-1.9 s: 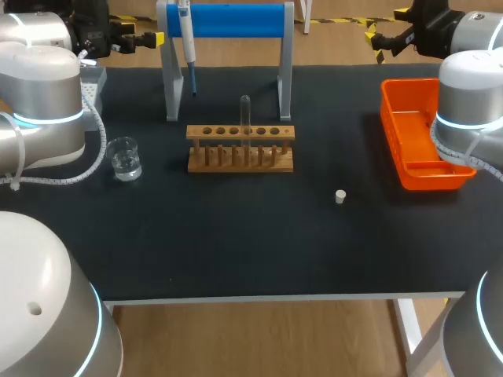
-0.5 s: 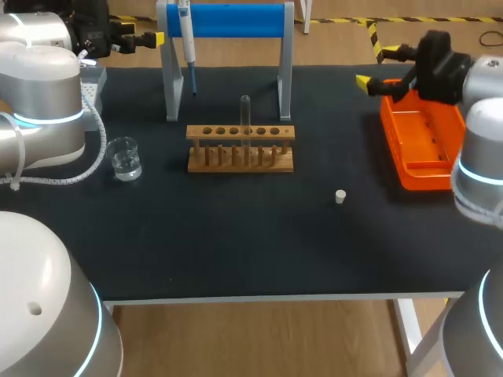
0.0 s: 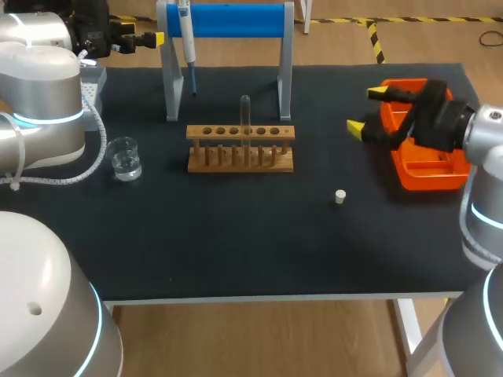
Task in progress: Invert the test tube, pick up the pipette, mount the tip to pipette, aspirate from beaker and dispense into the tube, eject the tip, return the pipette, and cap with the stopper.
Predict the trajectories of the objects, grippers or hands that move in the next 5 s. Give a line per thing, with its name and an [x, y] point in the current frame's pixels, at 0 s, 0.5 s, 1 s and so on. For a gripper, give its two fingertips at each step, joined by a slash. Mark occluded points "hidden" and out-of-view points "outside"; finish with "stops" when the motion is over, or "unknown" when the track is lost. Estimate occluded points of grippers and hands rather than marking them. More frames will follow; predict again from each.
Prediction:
robot's left gripper: [136, 27]/[161, 35] [136, 27]/[161, 35] [136, 27]/[161, 35] [145, 50]/[170, 64] [156, 94]/[180, 117] [158, 120]/[181, 144] stops
robot's right gripper: [346, 122]/[364, 94] [329, 149]/[342, 117] [318, 151]/[331, 120] [318, 151]/[331, 120] [318, 151]/[331, 120] [318, 151]/[331, 120] [318, 151]/[331, 120] [317, 144]/[327, 113] [301, 135]/[303, 104] [274, 129]/[271, 101] [260, 129]/[255, 102]

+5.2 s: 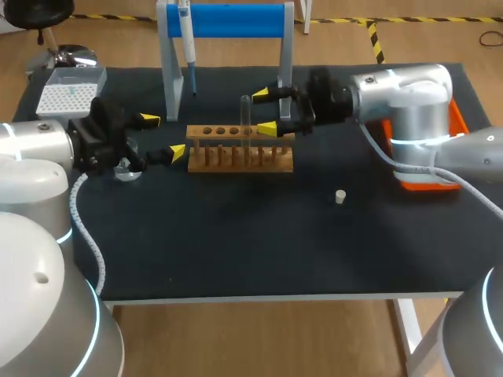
clear glass test tube: [246, 128] [246, 128] [246, 128] [246, 128] [247, 127] [247, 123] [245, 114] [246, 105] [254, 100] [262, 100] [267, 102]
robot's right gripper: [255, 127]/[249, 101] [243, 125]/[238, 105] [239, 122]/[236, 109] [235, 121]/[233, 109] [234, 118]/[233, 112] [235, 112]/[234, 106] [234, 102]/[233, 96] [233, 90]/[233, 84] [239, 84]/[238, 78] [250, 83]/[249, 78] [253, 83]/[253, 79]

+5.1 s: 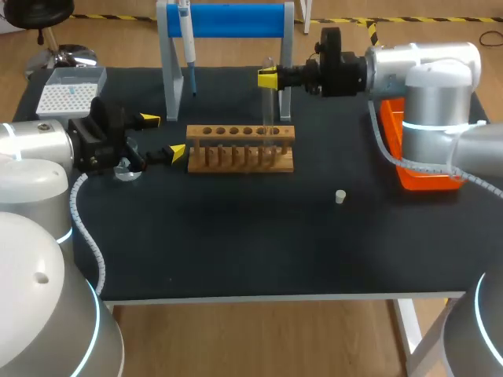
clear glass test tube: [268, 102] [274, 111] [277, 118] stops
robot's left gripper: [160, 121]/[183, 146] [160, 121]/[182, 146] [160, 121]/[182, 146] [160, 121]/[182, 146] [160, 121]/[182, 146] [160, 121]/[182, 146] [168, 106]/[190, 140] [171, 99]/[191, 141] [187, 102]/[206, 143] [209, 112]/[219, 143] [228, 122]/[228, 146]
robot's right gripper: [255, 80]/[255, 76] [261, 76]/[261, 78] [264, 88]/[264, 93] stops

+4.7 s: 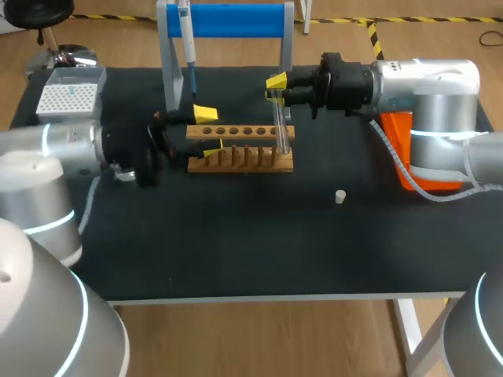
robot's left gripper: [217, 118]/[222, 144] [233, 121]/[231, 147] [244, 118]/[241, 146] [265, 113]/[261, 144] [287, 116]/[281, 148] [292, 114]/[286, 147] [295, 117]/[290, 141] [292, 128]/[291, 135] stops
robot's right gripper: [264, 85]/[263, 93] [264, 85]/[263, 93] [264, 85]/[263, 93] [264, 85]/[263, 93] [264, 85]/[263, 93] [264, 85]/[263, 93] [264, 85]/[263, 93] [264, 85]/[263, 92] [264, 79]/[263, 98] [268, 76]/[267, 107] [308, 96]/[312, 111]

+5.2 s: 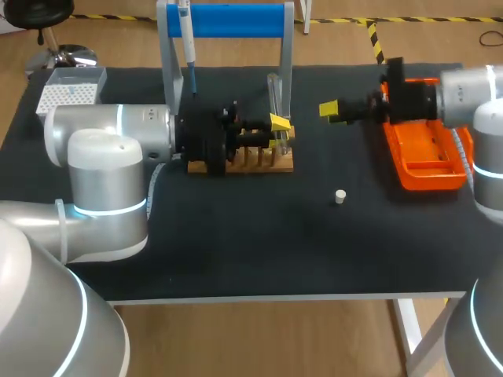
clear glass test tube: [277, 114] [277, 114] [277, 114] [277, 114] [277, 114] [277, 114] [277, 114] [277, 114] [274, 114] [266, 94] [257, 74]
robot's left gripper: [290, 129]/[289, 136] [290, 129]/[289, 136] [290, 129]/[289, 136] [290, 129]/[289, 136] [290, 129]/[289, 136] [290, 129]/[289, 136] [290, 129]/[289, 136] [290, 129]/[289, 136] [288, 125]/[287, 133] [269, 90]/[269, 100] [266, 72]/[266, 82]
robot's right gripper: [317, 110]/[325, 117] [314, 116]/[328, 116] [303, 145]/[319, 124] [289, 149]/[304, 126] [276, 154]/[291, 131] [272, 154]/[288, 132] stops

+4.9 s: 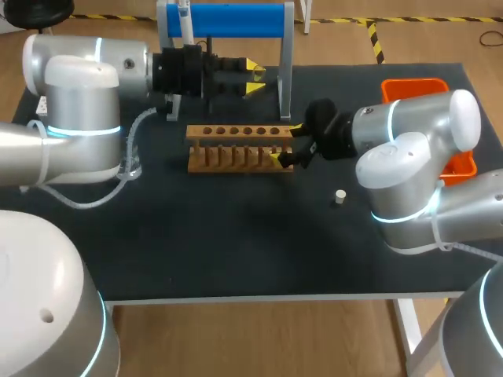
clear glass test tube: [258, 74] [255, 76] [253, 78] [251, 80] [252, 83] [251, 87] [250, 91] [249, 94] [248, 98] [247, 103] [247, 106]
robot's left gripper: [265, 73]/[265, 83] [267, 70]/[267, 79] [258, 56]/[259, 64] [259, 59]/[261, 65] [262, 62]/[264, 69] [260, 67]/[262, 73] [257, 71]/[259, 77] [257, 74]/[259, 80] [255, 77]/[257, 83] [255, 83]/[257, 88] [254, 88]/[257, 93]

